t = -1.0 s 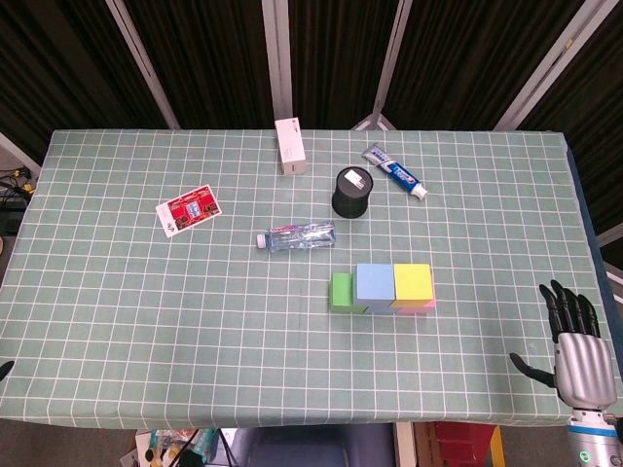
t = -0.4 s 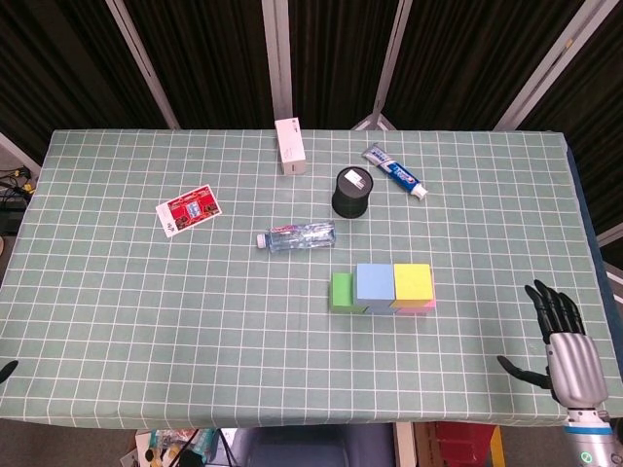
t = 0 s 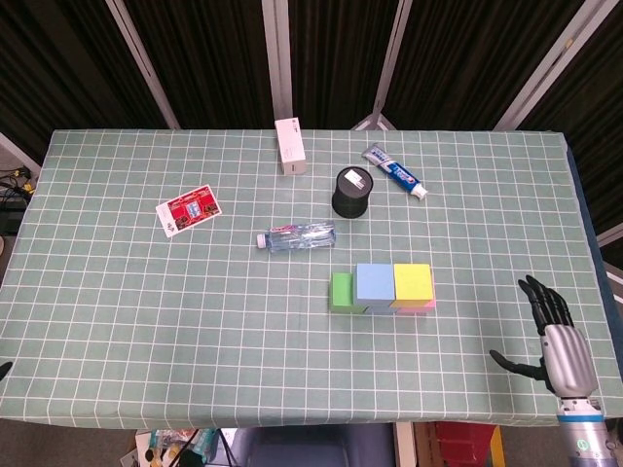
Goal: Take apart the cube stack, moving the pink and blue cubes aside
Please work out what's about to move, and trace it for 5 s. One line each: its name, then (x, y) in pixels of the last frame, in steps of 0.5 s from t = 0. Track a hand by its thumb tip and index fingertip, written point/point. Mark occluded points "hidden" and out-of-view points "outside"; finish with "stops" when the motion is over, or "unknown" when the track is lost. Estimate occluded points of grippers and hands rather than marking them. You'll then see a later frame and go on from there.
pink cube: (417, 293) (417, 293) (417, 293) (417, 292) (421, 288) (441, 277) (486, 261) (496, 264) (481, 270) stops
yellow cube: (412, 285) (412, 285) (412, 285) (411, 285) (413, 281) (418, 271) (407, 259) stops
right robot hand: (491, 352)/(520, 281) (455, 336)/(473, 267) (429, 323)/(443, 258) (411, 316)/(422, 256) (408, 305)/(415, 260) (428, 293)/(440, 252) (471, 275)/(487, 241) (481, 276)/(497, 242) (477, 293)/(499, 233) (476, 339)/(492, 273) (458, 355)/(467, 289)

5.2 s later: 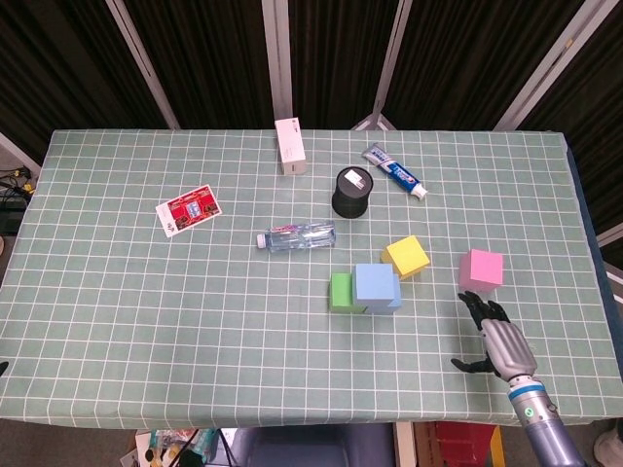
pink cube: (481, 270) (481, 270) (481, 270) (481, 270) (481, 270) (481, 270) (483, 270) (498, 273) (521, 279) stops
yellow cube: (405, 257) (405, 257) (397, 248) (390, 241) stops
light blue cube: (383, 293) (383, 293) (383, 293) (383, 293) (383, 293) (388, 290) (426, 272) (468, 277) (500, 303) (484, 329) (478, 339)
light blue cube: (374, 285) (374, 285) (374, 285) (374, 285) (373, 285) (373, 282) (392, 290) (408, 297) (413, 299) stops
right robot hand: (452, 361)/(458, 295) (424, 346)/(429, 283) (403, 325)/(409, 264) (388, 314)/(394, 255) (381, 311)/(387, 258) (385, 307)/(391, 264) (422, 289)/(433, 252) (464, 294)/(477, 258) (496, 321)/(510, 282) (484, 350)/(493, 305) (487, 358)/(499, 298)

